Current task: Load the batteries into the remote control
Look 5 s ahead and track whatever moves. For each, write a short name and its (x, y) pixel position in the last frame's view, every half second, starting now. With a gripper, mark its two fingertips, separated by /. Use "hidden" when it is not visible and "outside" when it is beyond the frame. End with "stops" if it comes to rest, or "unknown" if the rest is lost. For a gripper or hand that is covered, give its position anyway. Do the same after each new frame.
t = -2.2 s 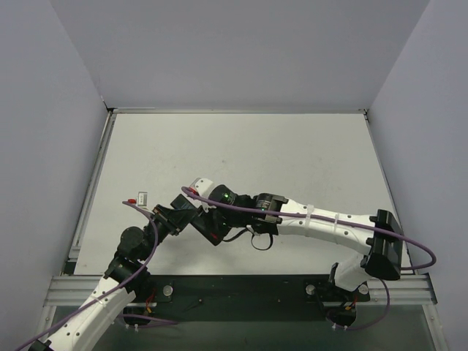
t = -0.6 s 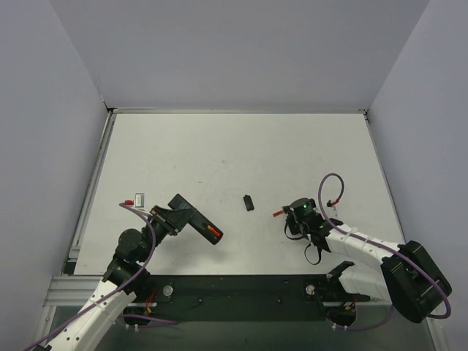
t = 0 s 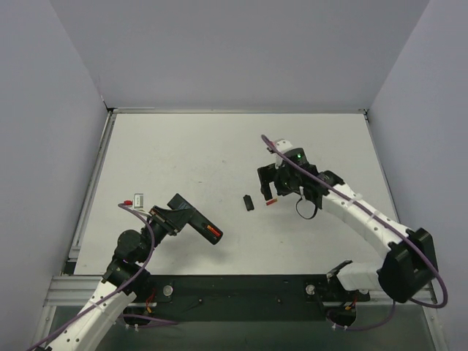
red and orange battery: (271, 202) hidden hidden hidden hidden hidden (264, 198) (264, 198) (251, 203) (237, 209) (214, 227)
robot's right gripper: (263, 191)/(284, 182) (264, 201)/(270, 186) (262, 202)/(264, 191) (263, 199)/(263, 197) (274, 216)/(275, 214) (270, 221)/(279, 213) (260, 202)/(266, 197) (259, 198)/(261, 196) (263, 201)/(263, 201) (240, 193)/(240, 193) (207, 221)/(208, 220)

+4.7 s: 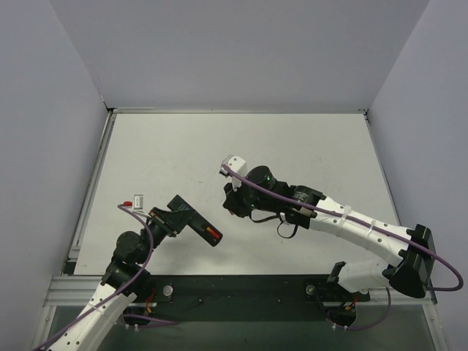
red and orange battery: (231, 211) (212, 229) (211, 231) (212, 234) (211, 234) (211, 235) hidden hidden (211, 231) (215, 236) (215, 238)
robot's right gripper: (225, 205)/(225, 204) (205, 221)/(205, 221) (205, 224)/(205, 223) (205, 228)/(205, 228) (205, 229)/(205, 229) (204, 231)/(204, 230) (198, 237)/(205, 225) (198, 230)/(214, 204) (213, 235)/(217, 207) (220, 243)/(216, 224) (213, 241)/(210, 231)

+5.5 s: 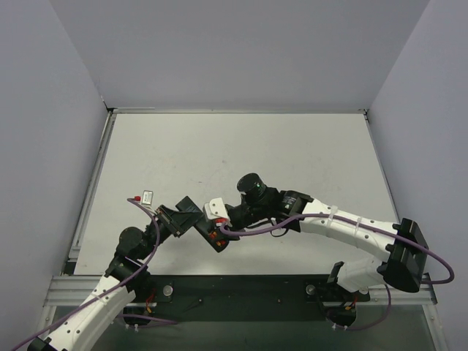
robot's right gripper: (210, 241)/(208, 234) (209, 240)/(208, 236) (207, 237)/(207, 236) (207, 235)/(207, 234) (207, 233)/(207, 231) (208, 236)/(207, 233) (209, 246)/(207, 239) (208, 248)/(206, 239) (206, 245)/(205, 232) (202, 246)/(202, 222) (204, 228)/(215, 203)

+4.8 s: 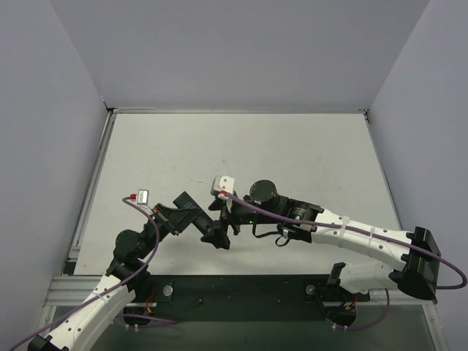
black remote control: (200, 219) (200, 219) (200, 218) (200, 218) (200, 217) (200, 215) (200, 212) (199, 210) (198, 209) (196, 214) (195, 219)
red and orange battery: hidden (218, 233) (218, 233) (219, 233) (219, 232) (219, 230) (219, 227) (218, 225) (216, 223) (214, 227) (213, 232)
red and orange battery: hidden (215, 235) (215, 235) (215, 235) (216, 235) (216, 233) (216, 230) (215, 226) (213, 224) (212, 228) (211, 233)
robot's left gripper: (200, 208)/(200, 208) (200, 207)/(200, 207) (200, 207)/(200, 207) (200, 206)/(200, 206) (199, 206)/(200, 206) (199, 204)/(199, 204) (198, 200)/(198, 200) (199, 198)/(200, 198) (197, 198)/(199, 198) (194, 205)/(196, 205) (194, 210)/(196, 209)
robot's right gripper: (201, 239)/(207, 211) (207, 220)/(224, 204) (205, 225)/(220, 216) (207, 228)/(220, 222) (207, 229)/(218, 224) (208, 228)/(216, 225) (209, 225)/(217, 222) (211, 224)/(219, 222) (216, 225)/(226, 222) (230, 207)/(249, 199) (249, 207)/(268, 202)

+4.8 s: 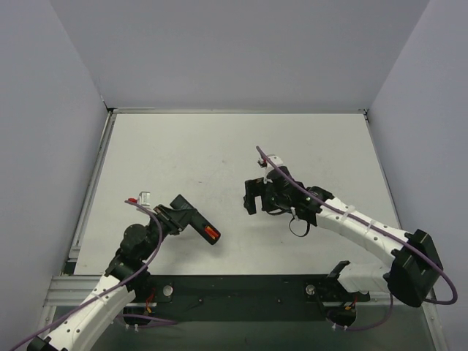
red and orange battery: (213, 232) (213, 232) (213, 232) (214, 231) (216, 230) (215, 223) (213, 219) stops
red and orange battery: (211, 233) (211, 233) (211, 233) (212, 233) (214, 232) (213, 225) (210, 221) stops
black battery cover: (249, 203) (249, 203) (249, 203) (249, 203) (245, 202) (231, 208) (220, 215) (218, 217) (216, 218) stops
robot's left gripper: (194, 210)/(196, 209) (194, 209)/(196, 208) (195, 210)/(197, 209) (196, 209)/(198, 208) (197, 208)/(199, 207) (194, 202)/(194, 201) (191, 203)/(191, 201) stops
robot's right gripper: (246, 205)/(267, 199) (248, 204)/(262, 201) (241, 202)/(254, 199) (244, 203)/(248, 201) (239, 196)/(243, 194) (224, 206)/(227, 203) (214, 211)/(218, 207) (211, 214)/(215, 209) (210, 215)/(213, 210) stops

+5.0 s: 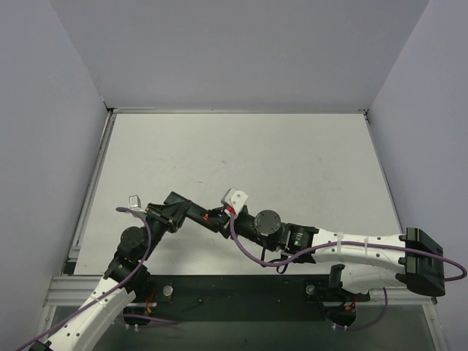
black remote control: (195, 212) (195, 212) (195, 212) (195, 211) (195, 211) (195, 211) (196, 212) (195, 213) (195, 219) (196, 224) (196, 224)
red and orange battery: (211, 218) (211, 218) (211, 217) (211, 217) hidden hidden hidden (213, 219) (213, 228) (213, 234) (213, 235)
red and orange battery: (209, 220) (209, 220) (209, 220) (209, 219) hidden hidden hidden (211, 222) (211, 230) (211, 236) (211, 237)
black battery cover: (214, 220) (214, 221) (214, 220) (214, 220) (212, 219) (211, 219) (212, 220) (223, 218) (249, 218) (261, 225) (259, 226)
robot's left gripper: (190, 203)/(190, 200) (192, 203)/(191, 200) (192, 202)/(191, 199) (192, 202)/(191, 199) (192, 201)/(190, 199) (191, 201)/(190, 198) (192, 202)/(191, 199) (191, 202)/(190, 200) (193, 212)/(195, 210) (194, 215)/(196, 213) (194, 215)/(196, 213)
robot's right gripper: (209, 217)/(212, 212) (208, 219)/(211, 214) (209, 216)/(212, 212) (208, 214)/(212, 209) (207, 213)/(210, 209) (206, 214)/(208, 210) (208, 216)/(211, 211) (215, 216)/(218, 212) (247, 200)/(251, 198) (254, 224)/(258, 222) (251, 228)/(261, 224)

